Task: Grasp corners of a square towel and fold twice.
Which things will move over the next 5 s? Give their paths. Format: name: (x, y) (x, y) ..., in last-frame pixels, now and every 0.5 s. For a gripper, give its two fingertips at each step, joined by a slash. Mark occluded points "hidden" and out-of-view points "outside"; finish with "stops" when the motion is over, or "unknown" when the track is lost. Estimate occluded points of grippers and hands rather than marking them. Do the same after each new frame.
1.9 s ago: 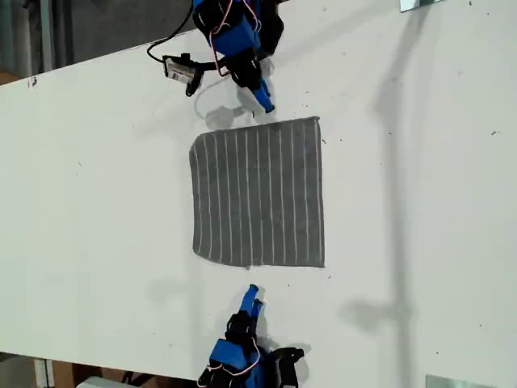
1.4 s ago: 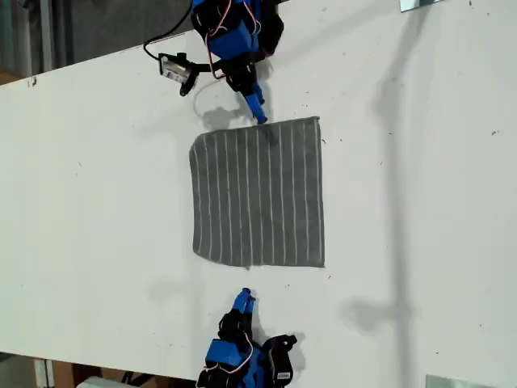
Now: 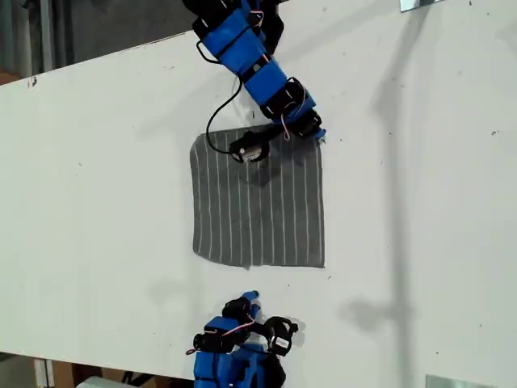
gray striped towel: (258, 194) (258, 194) (260, 193) (260, 194) (262, 197) (260, 202) (237, 203) (225, 206) (212, 210) (214, 210) (217, 210)
robot's left gripper: (257, 300)/(257, 292) (287, 278)/(290, 268) (312, 267)/(317, 256) (326, 254)/(326, 253) (326, 254)/(326, 253) (308, 248)/(308, 248) (240, 257)/(240, 256) (198, 270)/(198, 270) (183, 272)/(183, 272) (204, 259)/(204, 259) (221, 268)/(221, 267)
robot's right gripper: (306, 123)/(304, 119) (306, 123)/(306, 123) (306, 123)/(306, 123) (306, 124)/(306, 124) (302, 122)/(302, 122) (286, 130)/(286, 130) (228, 150)/(228, 150) (190, 164)/(190, 164) (172, 165)/(172, 165) (190, 167)/(190, 167) (205, 154)/(205, 154)

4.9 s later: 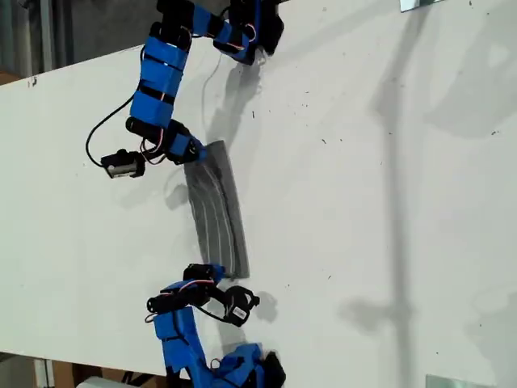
gray striped towel: (217, 210) (218, 210) (218, 210) (218, 210) (218, 210) (214, 201) (208, 183) (206, 175) (205, 191) (205, 206) (205, 211)
robot's left gripper: (220, 267)/(220, 266) (225, 268)/(225, 268) (230, 269)/(230, 269) (227, 274)/(230, 256) (222, 273)/(225, 255) (225, 296)/(224, 278) (230, 305)/(227, 290) (235, 304)/(230, 293) stops
robot's right gripper: (202, 157)/(202, 157) (209, 155)/(209, 155) (220, 154)/(219, 152) (223, 145)/(215, 127) (201, 141)/(193, 117) (206, 143)/(201, 130) (206, 120)/(206, 120) (193, 128)/(193, 128) (186, 180)/(186, 180) (198, 207)/(198, 207) (198, 217)/(187, 205)

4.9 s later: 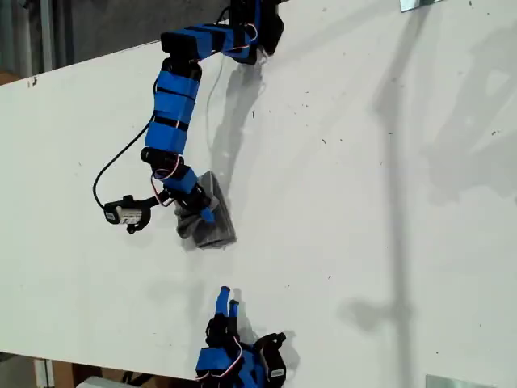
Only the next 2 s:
robot's left gripper: (236, 301)/(232, 291) (236, 301)/(232, 292) (240, 299)/(238, 291) (250, 298)/(249, 289) (249, 297)/(252, 291)
robot's right gripper: (199, 216)/(191, 207) (186, 209)/(176, 195) (224, 141)/(223, 122) (247, 108)/(250, 94) (248, 107)/(250, 95)

